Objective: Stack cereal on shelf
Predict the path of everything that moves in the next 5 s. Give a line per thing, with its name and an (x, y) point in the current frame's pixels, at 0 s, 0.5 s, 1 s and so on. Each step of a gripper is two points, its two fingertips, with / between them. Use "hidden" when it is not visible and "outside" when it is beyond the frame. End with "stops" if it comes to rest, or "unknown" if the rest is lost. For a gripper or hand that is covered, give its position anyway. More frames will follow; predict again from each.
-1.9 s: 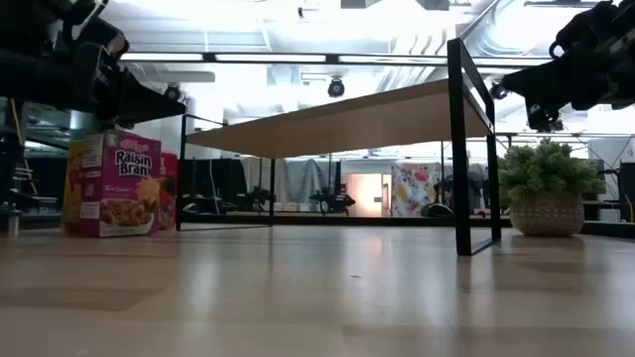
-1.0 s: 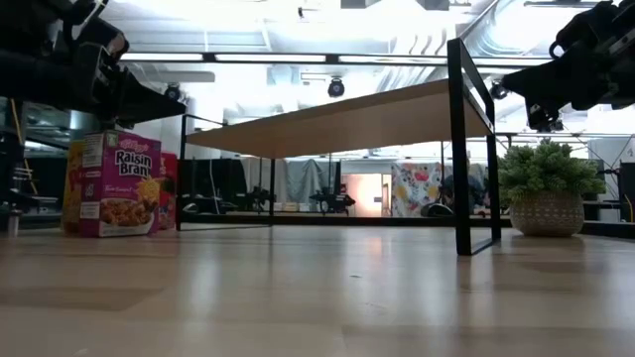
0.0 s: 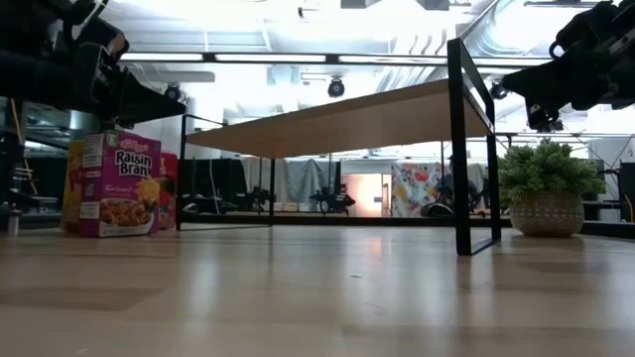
robot's right gripper: (498, 95)/(498, 96) (498, 95)/(498, 96) (498, 96)/(498, 96) (498, 95)/(498, 96) (498, 95)/(498, 96) (499, 41)/(499, 41) outside outside outside outside outside

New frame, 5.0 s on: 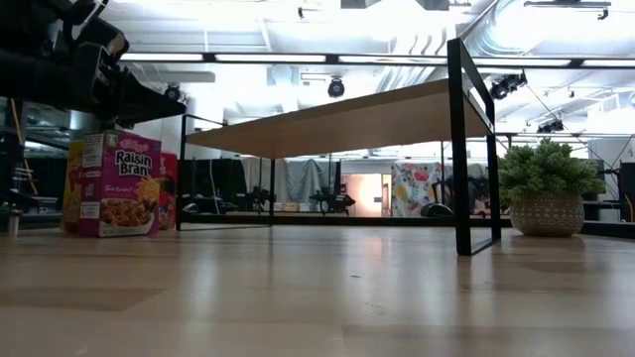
yellow Pops cereal box: hidden hidden hidden hidden hidden hidden hidden hidden hidden (367, 3) (414, 15)

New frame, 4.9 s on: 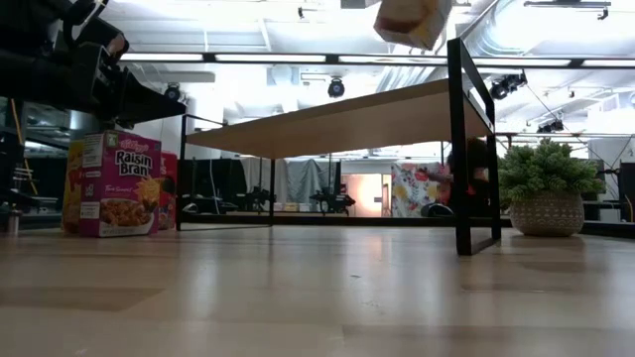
yellow Pops cereal box: (416, 10) (409, 36) (427, 48) (445, 60) (459, 69) (453, 68) (450, 67) (460, 66) (460, 66) (457, 67) (449, 70)
robot's right gripper: outside (396, 17)/(403, 27) (398, 20)/(404, 31) (436, 56)/(442, 64) (440, 57)/(445, 65) (438, 57)/(444, 65) (438, 54)/(444, 63) (440, 54)/(446, 63) (440, 53)/(444, 62) (440, 53)/(445, 62) (430, 51)/(438, 64)

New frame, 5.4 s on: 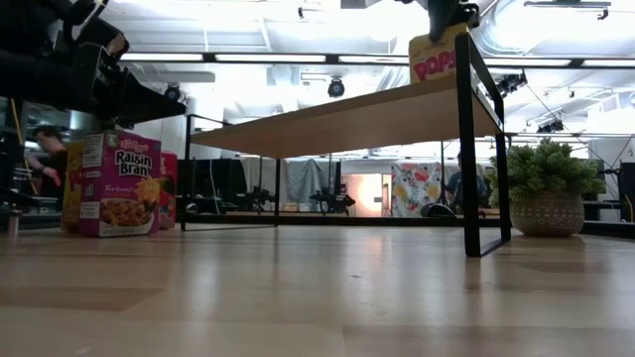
robot's left gripper: (186, 108)/(186, 108) (186, 108)/(186, 108) (186, 108)/(186, 108) (186, 108)/(186, 108) (186, 108)/(186, 108) (186, 108)/(186, 108) (187, 107)/(187, 107) (188, 84)/(188, 84) (195, 32)/(194, 29) (144, 81)/(131, 73) (126, 125)/(91, 127)
robot's right gripper: (431, 52)/(439, 66) (438, 52)/(449, 66) (435, 51)/(453, 64) (433, 49)/(456, 62) (424, 26)/(440, 44) outside outside/(486, 13) outside/(460, 2) outside outside/(460, 8) outside/(460, 9)

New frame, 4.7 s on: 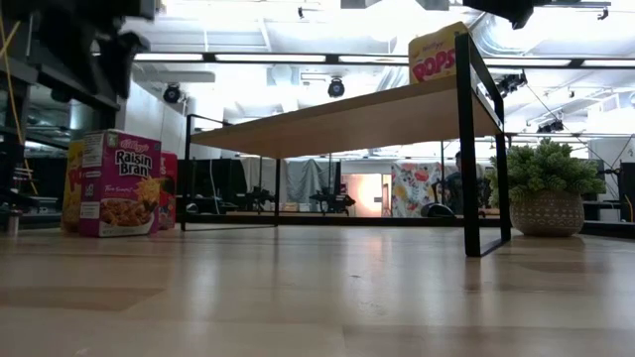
yellow Pops cereal box: (88, 186) (88, 186) (88, 186) (88, 186) (87, 185) (83, 178) (79, 170) (119, 128) (189, 61) (292, 42) (345, 42)
purple Raisin Bran box: (120, 184) (120, 184) (120, 184) (120, 184) (120, 184) (120, 184) (120, 184) (125, 184) (134, 183) stops
robot's left gripper: (127, 102)/(101, 99) (130, 129)/(95, 131) (130, 141)/(99, 139) (126, 146)/(92, 142) (123, 156)/(88, 152) (121, 159)/(90, 155) (111, 157)/(92, 154) (137, 107)/(124, 104) (192, 38)/(184, 32) (287, 15)/(278, 10) (343, 15)/(333, 9)

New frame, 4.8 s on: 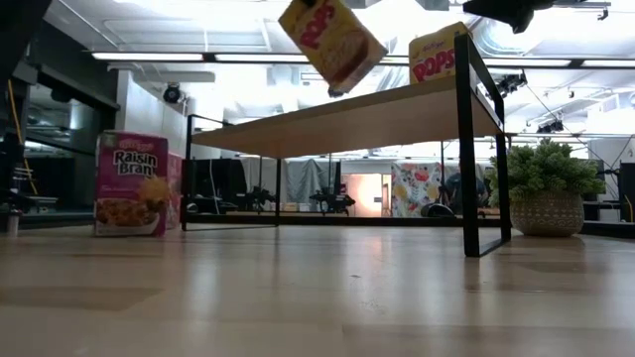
yellow Pops cereal box: (332, 42) (359, 42) (377, 45) (362, 55) (364, 55) (364, 55) (364, 55) (370, 53) (380, 51) (395, 47) (403, 46)
robot's left gripper: (321, 14)/(311, 7) (358, 17)/(348, 13) (370, 15)/(358, 10) (379, 28)/(365, 23) (382, 8)/(368, 2) outside (319, 51)/(319, 51) (330, 106)/(330, 106) (350, 108)/(350, 108) (379, 106)/(379, 106) (344, 89)/(344, 89)

